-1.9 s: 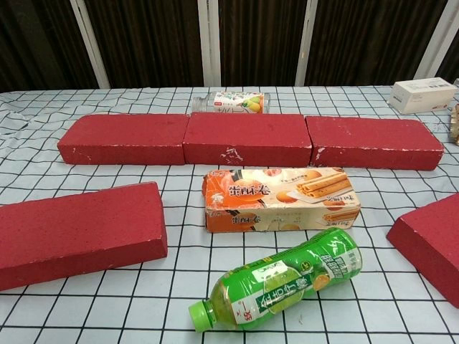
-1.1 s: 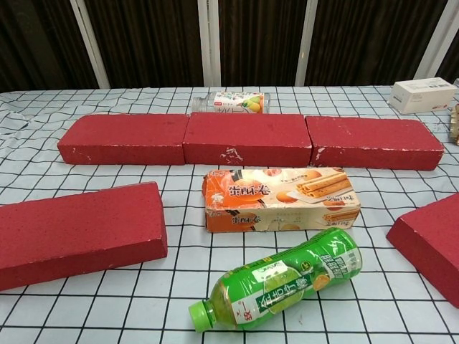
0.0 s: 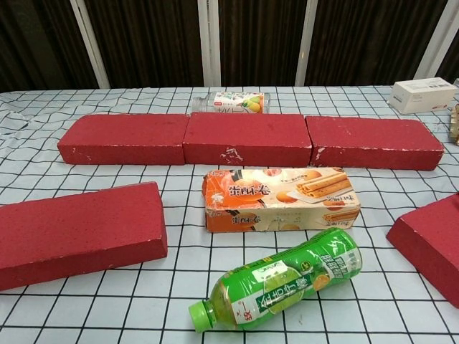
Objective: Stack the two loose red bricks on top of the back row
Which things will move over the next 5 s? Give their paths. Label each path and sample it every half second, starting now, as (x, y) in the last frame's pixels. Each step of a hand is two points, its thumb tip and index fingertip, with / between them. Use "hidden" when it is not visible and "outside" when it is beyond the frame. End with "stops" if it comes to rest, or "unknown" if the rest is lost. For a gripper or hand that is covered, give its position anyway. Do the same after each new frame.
red brick with chipped corner: (439, 245) (439, 245) (439, 244) (438, 243) (439, 243) (437, 171) (398, 133) (352, 114) (336, 91) (332, 106) (326, 113)
right robot hand: outside (458, 251)/(432, 196) (458, 251)/(422, 200) (458, 249)/(421, 200) (458, 247)/(422, 201) (458, 179)/(424, 133) (422, 141)/(362, 97) (344, 125)/(313, 87) (326, 100)/(301, 64) (323, 114)/(299, 79) (317, 120)/(294, 86)

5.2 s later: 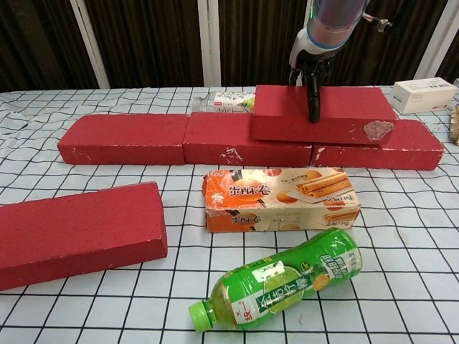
red brick with chipped corner: (323, 115) (313, 117) (309, 119) (308, 119) (304, 119) stops
right robot hand: (314, 121)/(292, 87) (305, 124)/(283, 89) (301, 126)/(280, 91) (300, 126)/(279, 91) (296, 125)/(275, 91) (296, 123)/(275, 90) (294, 118)/(272, 86) (291, 108)/(270, 77) outside outside outside

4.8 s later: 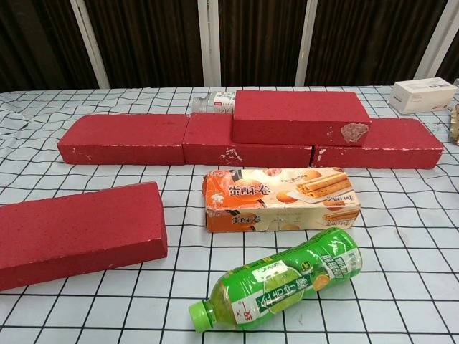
red brick: (75, 236) (75, 236) (75, 236) (75, 236) (75, 236) (75, 236) (74, 236) (72, 235) (69, 208) (82, 139) (113, 50)
left robot hand: outside (0, 219)/(22, 131) (0, 239)/(49, 151) (23, 255)/(66, 167) (33, 267)/(75, 181) (56, 267)/(95, 183) (59, 266)/(96, 183) (57, 265)/(93, 185) (54, 237)/(88, 164) (72, 160)/(103, 99) (105, 61)/(137, 22)

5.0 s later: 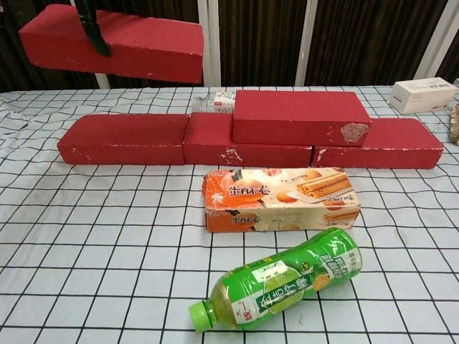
red brick: (115, 44) (137, 68) (137, 87) (146, 99) (155, 107) (159, 110) (163, 114) (167, 116) stops
left robot hand: (108, 54)/(139, 17) (128, 79)/(158, 39) (128, 98)/(158, 59) (136, 109)/(164, 72) (145, 117)/(174, 80) (149, 120)/(179, 85) (153, 123)/(184, 88) (159, 126)/(188, 90) stops

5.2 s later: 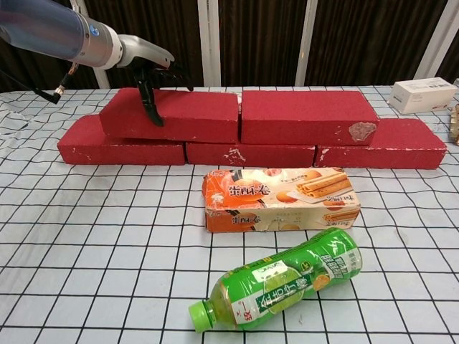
left robot hand: (161, 125)/(191, 90) (156, 122)/(183, 77) (107, 114)/(126, 63) (39, 111)/(55, 63) (50, 131)/(76, 99) (69, 145)/(94, 110) (85, 154)/(107, 112) (89, 153)/(109, 111) (91, 151)/(112, 110) (95, 150)/(115, 110) (98, 149)/(118, 110)

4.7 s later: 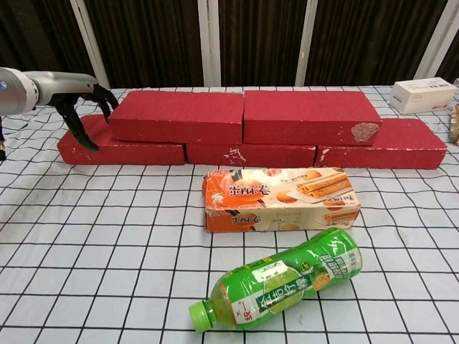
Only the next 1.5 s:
left robot hand: (98, 149)/(118, 110) (99, 149)/(119, 110) (67, 133)/(93, 92) outside

